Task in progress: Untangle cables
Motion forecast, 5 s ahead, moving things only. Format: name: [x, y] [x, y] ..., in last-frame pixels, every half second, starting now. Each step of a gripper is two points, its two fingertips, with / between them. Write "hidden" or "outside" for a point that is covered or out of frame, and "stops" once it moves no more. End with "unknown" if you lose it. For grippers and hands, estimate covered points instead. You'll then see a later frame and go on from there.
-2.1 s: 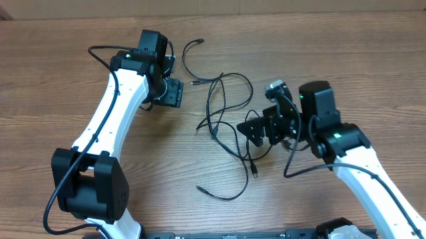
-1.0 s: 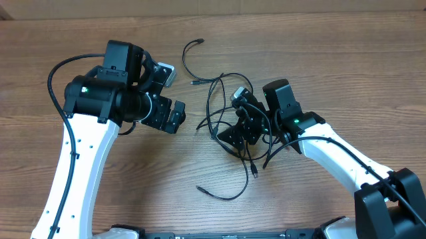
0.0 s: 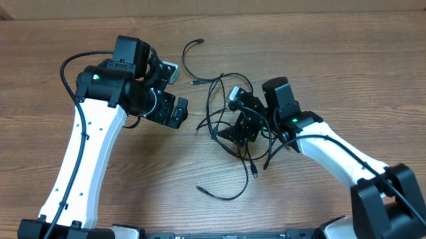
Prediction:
black cable with silver plug: [225, 136] [225, 136] [224, 131] [234, 116] [263, 99] [274, 97] [272, 107] [274, 112] [281, 112] stops
long black cable: [216, 86] [216, 86] [217, 85] [223, 82] [251, 92] [265, 110] [266, 126] [268, 137] [272, 141] stops
thin black cable: [241, 134] [241, 136] [244, 138] [258, 140] [274, 144] [278, 146] [277, 147] [280, 149] [289, 154] stops
robot's right gripper: [220, 132]/[232, 107] [221, 132]/[228, 119] [224, 124]/[224, 124] [246, 96]/[246, 96] [301, 66]/[301, 66] [309, 65]/[311, 65] [290, 75]/[292, 75] [310, 76]/[320, 76] [299, 96]/[336, 101] [278, 128]/[311, 129] [259, 143]/[285, 135]

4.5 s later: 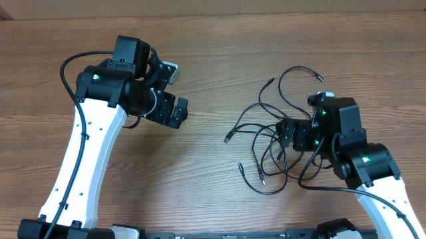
black cable with silver plug: [281, 112] [281, 112] [281, 112] [281, 111] [278, 109] [275, 99] [278, 75] [289, 67] [305, 51] [320, 36] [363, 58]
long black cable: [272, 141] [272, 141] [272, 141] [272, 141] [272, 142] [274, 134] [271, 129] [269, 127] stops
thin black cable: [289, 154] [289, 154] [289, 154] [289, 155] [287, 158] [283, 159] [279, 156] [277, 155] [276, 151] [275, 148] [275, 147]
robot's right gripper: [278, 128]/[311, 129] [259, 143]/[285, 135] [255, 140]/[277, 123] [249, 147]/[257, 137] [258, 133]/[258, 133] [277, 73]/[277, 73] [306, 19]/[306, 19] outside outside outside outside

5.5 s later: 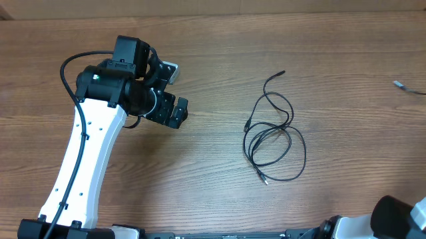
black cable with silver plug: [413, 90] [424, 85] [421, 108] [413, 118] [413, 126] [413, 133] stops
robot's right gripper: outside outside outside outside outside outside [394, 41]/[423, 56] [331, 64]/[357, 78] [285, 93]/[313, 102] [267, 109]/[300, 117] [249, 124]/[282, 133]

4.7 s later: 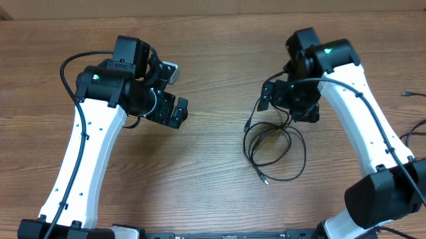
long black cable: [269, 123] [269, 123] [269, 123] [269, 123] [268, 122] [265, 120] [281, 104] [330, 67] [345, 62] [381, 58] [376, 48]
thin black cable: [275, 147] [275, 147] [275, 147] [275, 147] [275, 147] [273, 141] [267, 128] [261, 117] stops
robot's right gripper: [260, 110]/[293, 119] [246, 131]/[278, 140] [240, 148]/[268, 154] [254, 146]/[265, 149] [264, 154]/[264, 154] [266, 112]/[266, 112] [310, 12]/[310, 12] outside outside outside outside

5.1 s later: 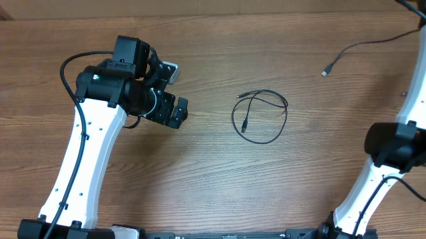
long black cable: [373, 46] [403, 64] [403, 53] [403, 53] [402, 57] [402, 61] [401, 65] stops
robot's right gripper: outside outside outside outside [409, 47]/outside [397, 45]/[425, 63] [402, 6]/outside [318, 31]/[349, 37] [284, 54]/[312, 46] [277, 80]/[300, 71] [264, 101]/[277, 88]

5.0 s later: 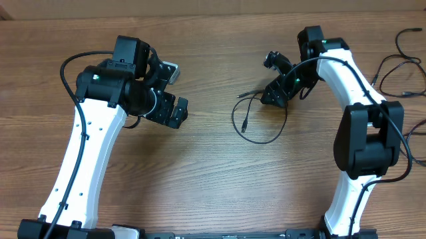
thin black cable: [260, 115] [260, 115] [261, 115] [262, 112] [269, 97] [301, 70] [326, 66] stops
robot's right gripper: [264, 101]/[277, 88] [263, 103]/[276, 89] [265, 106]/[276, 93] [268, 99]/[272, 94] [274, 75]/[276, 73] [325, 53]/[325, 53] [364, 65]/[365, 65] [345, 64]/[371, 73] [358, 22]/[392, 30] [297, 67]/[331, 67] [288, 75]/[322, 73]

